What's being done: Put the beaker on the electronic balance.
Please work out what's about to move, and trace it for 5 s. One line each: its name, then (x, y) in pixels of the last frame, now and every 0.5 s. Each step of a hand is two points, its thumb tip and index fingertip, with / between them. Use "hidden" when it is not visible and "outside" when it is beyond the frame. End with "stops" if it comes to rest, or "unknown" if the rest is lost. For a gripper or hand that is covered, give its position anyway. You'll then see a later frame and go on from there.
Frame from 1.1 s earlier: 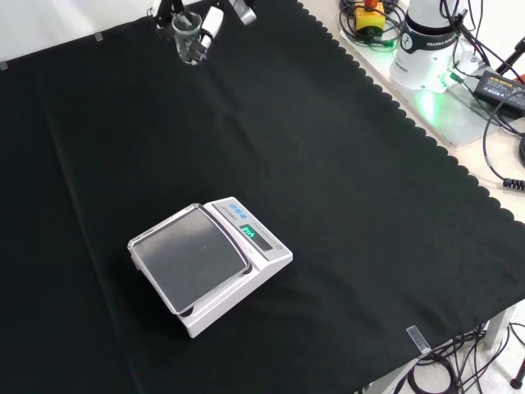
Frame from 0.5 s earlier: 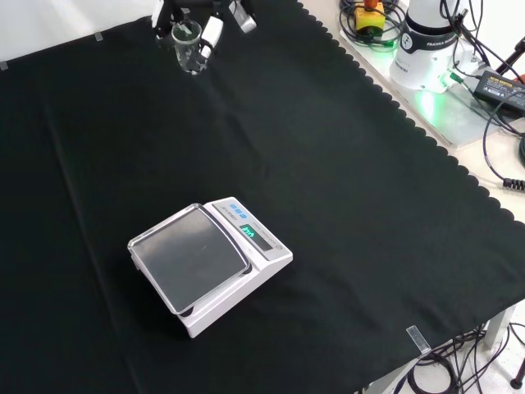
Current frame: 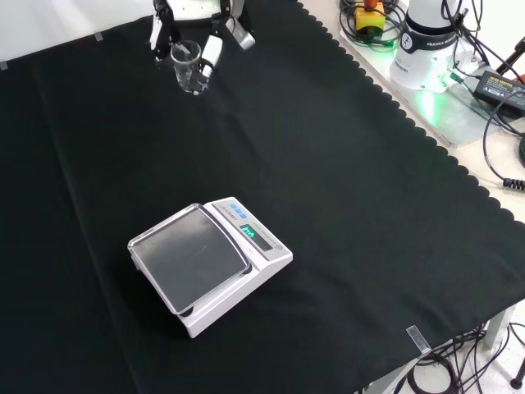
clear glass beaker: (189, 67) (185, 98) (166, 139) (166, 178) (173, 207) (180, 222) (188, 235) stops
five-fingered robot hand: (197, 87)/(164, 66) (196, 119)/(161, 99) (178, 160)/(141, 142) (182, 198)/(142, 185) (191, 228)/(150, 213) (198, 244)/(158, 230) (207, 257)/(168, 244) (208, 260)/(170, 247) (209, 263)/(171, 249) (208, 258)/(157, 249) (206, 249)/(134, 245)

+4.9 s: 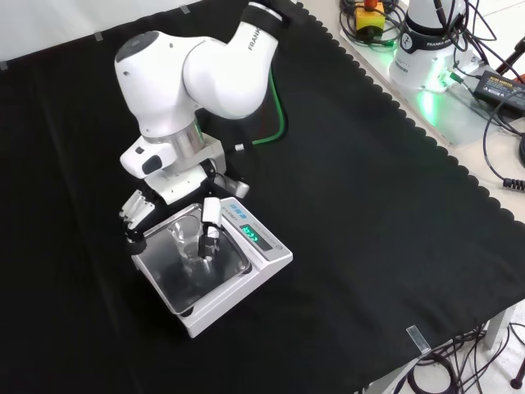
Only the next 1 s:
five-fingered robot hand: (208, 254)/(137, 249) (199, 230)/(123, 230) (200, 172)/(126, 185)

